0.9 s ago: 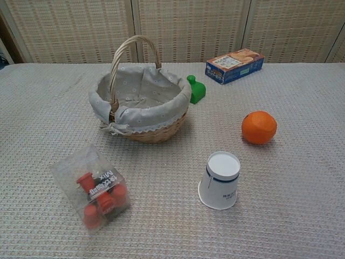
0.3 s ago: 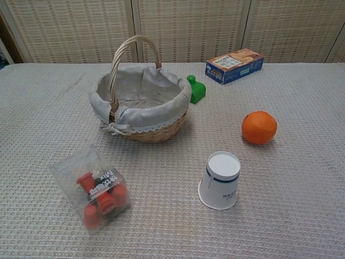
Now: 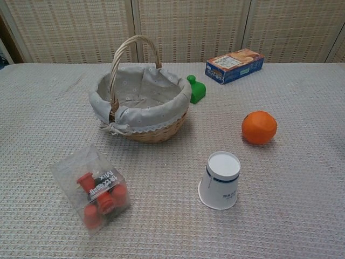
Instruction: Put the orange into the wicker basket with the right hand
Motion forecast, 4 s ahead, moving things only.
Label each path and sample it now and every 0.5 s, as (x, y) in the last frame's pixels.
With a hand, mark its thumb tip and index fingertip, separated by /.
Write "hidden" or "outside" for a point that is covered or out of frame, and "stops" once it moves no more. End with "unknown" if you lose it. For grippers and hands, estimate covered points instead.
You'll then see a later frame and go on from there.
orange: (259, 127) (259, 127) (259, 127) (246, 120) (216, 69) (159, 76) (154, 93) (146, 107) (139, 112)
right robot hand: outside (268, 146)/(259, 97) (241, 149)/(238, 105) (233, 136)/(232, 98) (200, 85)/(202, 52) (143, 94)/(146, 58) (160, 93)/(160, 45) (224, 101)/(213, 41) (303, 114)/(279, 47)

